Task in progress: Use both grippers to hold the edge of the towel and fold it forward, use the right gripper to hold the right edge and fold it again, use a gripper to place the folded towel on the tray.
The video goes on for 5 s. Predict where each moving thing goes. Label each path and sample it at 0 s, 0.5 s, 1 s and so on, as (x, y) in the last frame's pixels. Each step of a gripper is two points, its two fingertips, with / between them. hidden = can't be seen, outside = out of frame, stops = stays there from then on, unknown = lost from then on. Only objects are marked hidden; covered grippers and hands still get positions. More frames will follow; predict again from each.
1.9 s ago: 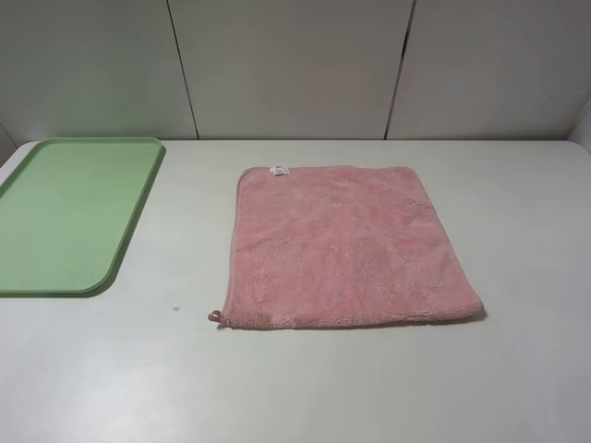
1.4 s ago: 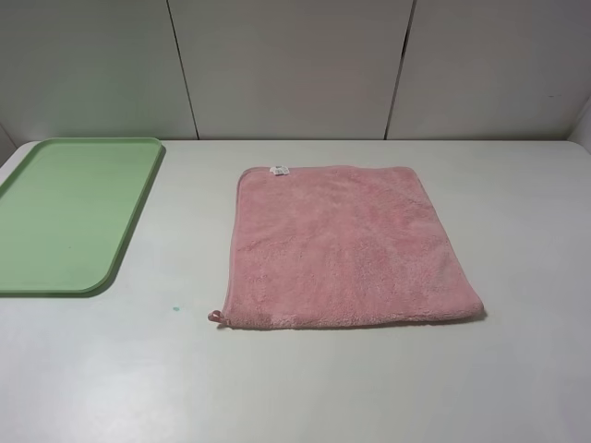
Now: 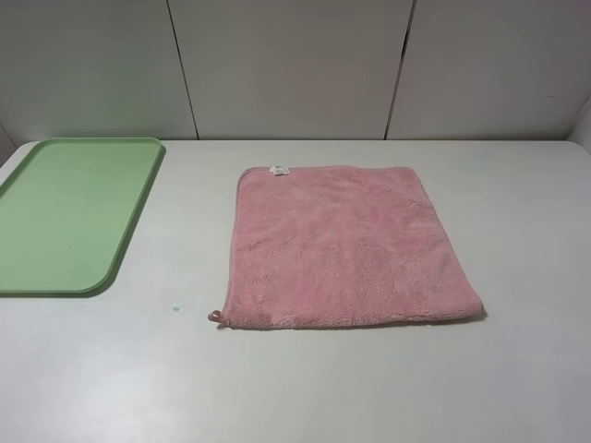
left gripper: outside outside outside (57, 295)/(30, 206) (90, 297)/(68, 209) (124, 298)/(110, 214) (161, 306)/(159, 226) (199, 330)/(214, 253) (210, 333)/(226, 261) (219, 328)/(235, 258) (221, 336)/(240, 267)
right gripper: outside outside (560, 175)/(589, 106) (505, 225)/(543, 142) (488, 256)/(508, 168) (477, 269)/(488, 187) (465, 278)/(472, 202) (460, 279)/(465, 206) stops

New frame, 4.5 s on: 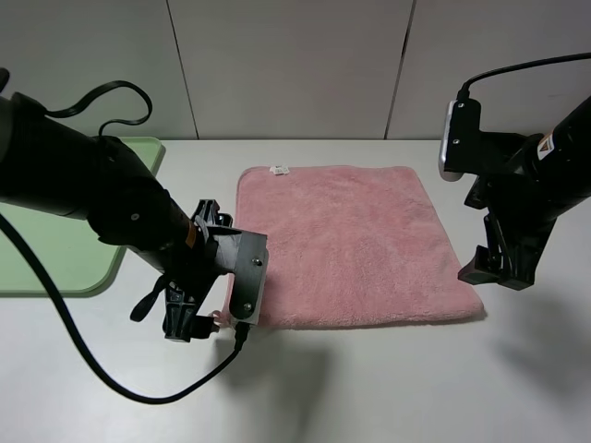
left gripper: (219, 328)/(235, 258) (221, 335)/(240, 267) (229, 343)/(251, 275) (239, 351)/(264, 284) (243, 352)/(269, 285) (247, 350)/(273, 284) (247, 348)/(272, 282) (247, 347)/(269, 279) (247, 345)/(268, 278) (247, 345)/(268, 278) (247, 341)/(264, 285)
right gripper: (458, 277)/(464, 203) (457, 277)/(464, 203) (457, 277)/(464, 203) (457, 278)/(464, 204) (456, 278)/(464, 205) (455, 278)/(464, 205) (455, 299)/(462, 227) (455, 325)/(460, 255) (452, 342)/(457, 276) (440, 334)/(449, 275) (436, 326)/(446, 277)

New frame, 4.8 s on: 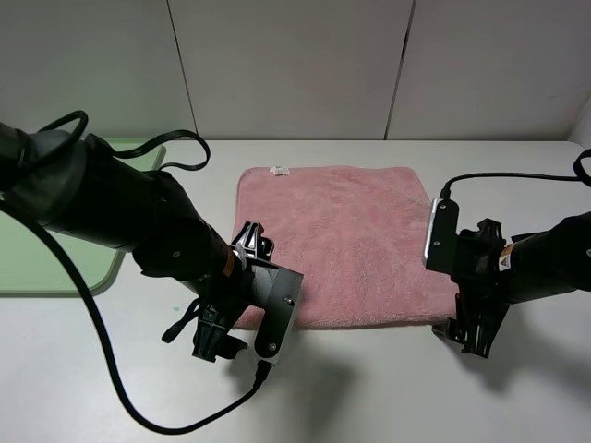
pink towel: (346, 248) (346, 248) (345, 248) (344, 249) (344, 250) (345, 250) (347, 249) (349, 239) (349, 228) (344, 212) (348, 201)
left gripper: (247, 345)/(268, 279) (247, 335)/(261, 292) (247, 326)/(254, 306) (248, 320)/(250, 314) (248, 320)/(250, 314) (247, 320)/(250, 314) (246, 318)/(249, 312) (245, 294)/(248, 287) (245, 259)/(248, 253) (242, 221)/(245, 214) (247, 179)/(250, 173)
right gripper: (433, 330)/(444, 274) (439, 323)/(447, 280) (445, 317)/(450, 286) (450, 313)/(452, 296) (452, 310)/(455, 300) (453, 310)/(456, 300) (462, 311)/(465, 302) (468, 292)/(471, 285) (475, 275)/(477, 269) (474, 224)/(478, 218) (470, 202)/(474, 196)

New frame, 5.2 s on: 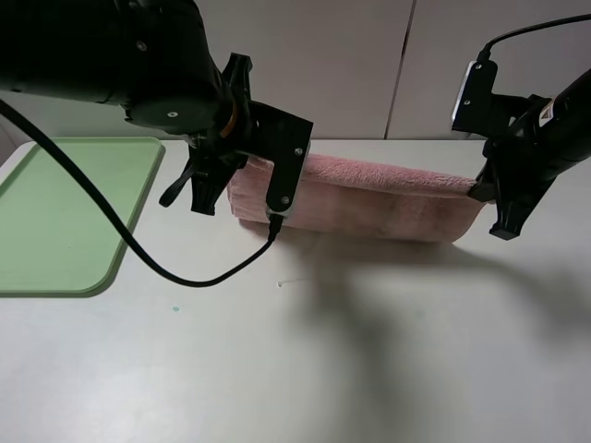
pink towel: (349, 197) (342, 195) (334, 192) stops
left gripper: (249, 162)/(252, 156) (247, 155)/(250, 149) (245, 148)/(247, 142) (246, 150)/(247, 145) (253, 155)/(255, 149) (255, 156)/(257, 150) (253, 155)/(255, 149) (249, 156)/(252, 147) (244, 162)/(250, 144) (245, 166)/(252, 141) (248, 171)/(255, 139)
right gripper: (468, 193)/(472, 187) (452, 182)/(455, 177) (436, 171)/(439, 167) (424, 164)/(427, 160) (420, 174)/(423, 169) (418, 177)/(421, 172) (417, 173)/(420, 169) (416, 172)/(417, 165) (414, 172)/(409, 162) (409, 170)/(400, 158) (408, 170)/(398, 158)

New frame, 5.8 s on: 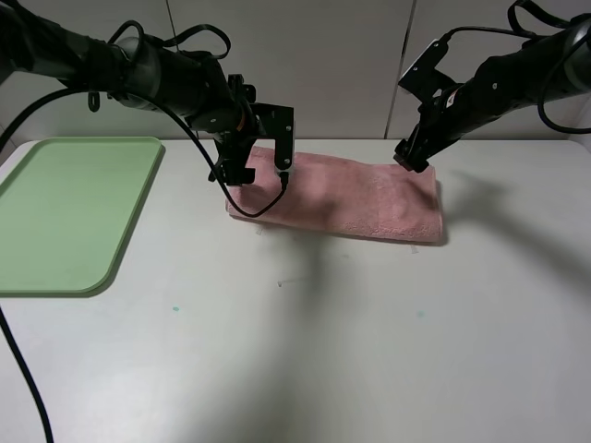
left gripper: (252, 179)/(260, 135) (256, 178)/(263, 133) (256, 168)/(261, 124) (244, 132)/(246, 93) (213, 92)/(219, 65) outside outside outside outside outside outside

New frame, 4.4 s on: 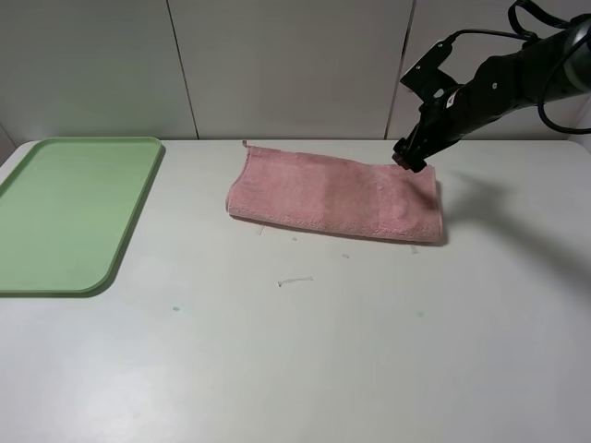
right gripper: (404, 169)/(393, 157) (404, 169)/(393, 157) (404, 169)/(393, 157) (411, 163)/(396, 151) (457, 146)/(412, 147) (486, 158)/(427, 155) (483, 187)/(426, 176) (475, 203)/(420, 191) (464, 215)/(410, 201) (448, 221)/(395, 205) (427, 216)/(399, 207)

